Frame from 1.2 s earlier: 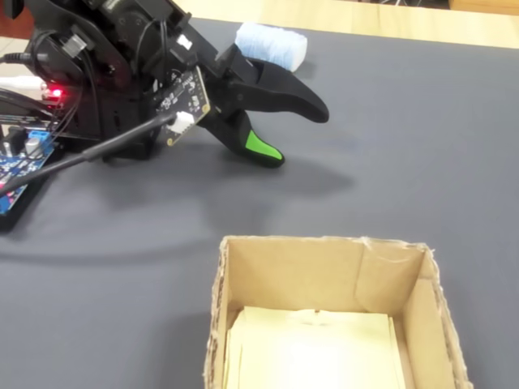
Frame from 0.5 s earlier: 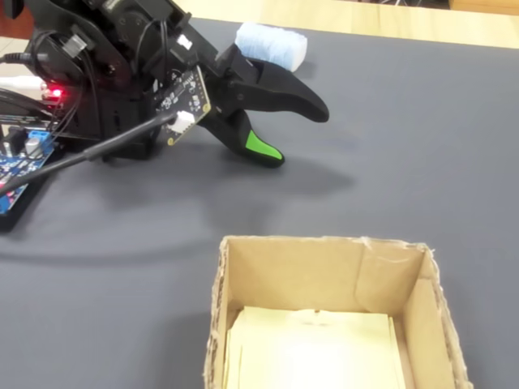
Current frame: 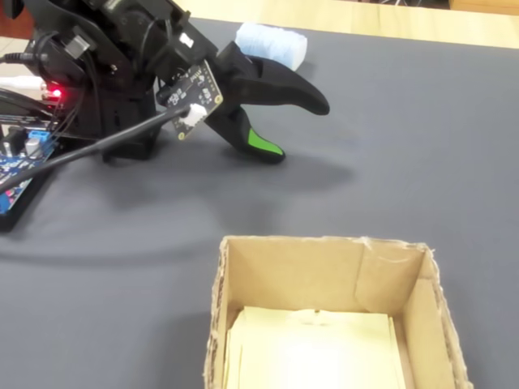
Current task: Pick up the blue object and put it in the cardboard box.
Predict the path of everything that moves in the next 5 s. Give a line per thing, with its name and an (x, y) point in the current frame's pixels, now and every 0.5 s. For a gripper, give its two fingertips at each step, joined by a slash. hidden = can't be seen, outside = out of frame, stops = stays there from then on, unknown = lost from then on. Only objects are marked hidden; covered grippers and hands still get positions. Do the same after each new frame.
light blue spool of yarn: (272, 47) (272, 47) (272, 47) (272, 47) (272, 47) (272, 47) (271, 48) (267, 54) (284, 47) (316, 42) (339, 49)
black robot gripper: (326, 111)/(282, 157) (300, 116)/(285, 124) (275, 121)/(288, 91) (259, 109)/(288, 60) (259, 73)/(283, 30) (260, 47)/(279, 12) (263, 64)/(281, 34) (260, 72)/(278, 44) (276, 66)/(294, 39) (302, 65)/(324, 37) (342, 55)/(342, 56)

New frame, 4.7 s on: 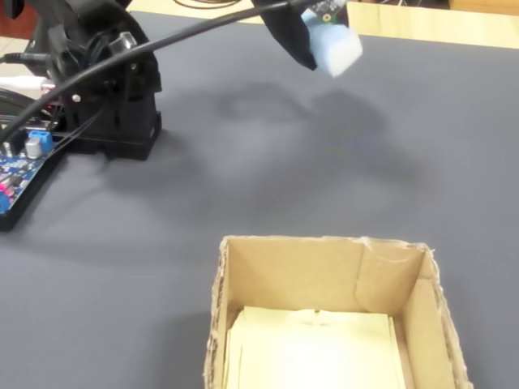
light blue spool of yarn: (329, 42) (345, 53) (368, 62) (369, 94) (355, 154) (352, 270) (348, 356) (347, 334) (347, 340) stops
black robot gripper: (313, 67)/(337, 39) (362, 48)/(345, 68) (399, 44)/(359, 84) (396, 84)/(356, 115) (375, 145)/(344, 163) (366, 202)/(342, 216) (373, 234)/(350, 249) (437, 162)/(392, 200) (446, 92)/(396, 145) (396, 88)/(351, 138) (350, 99)/(309, 144)

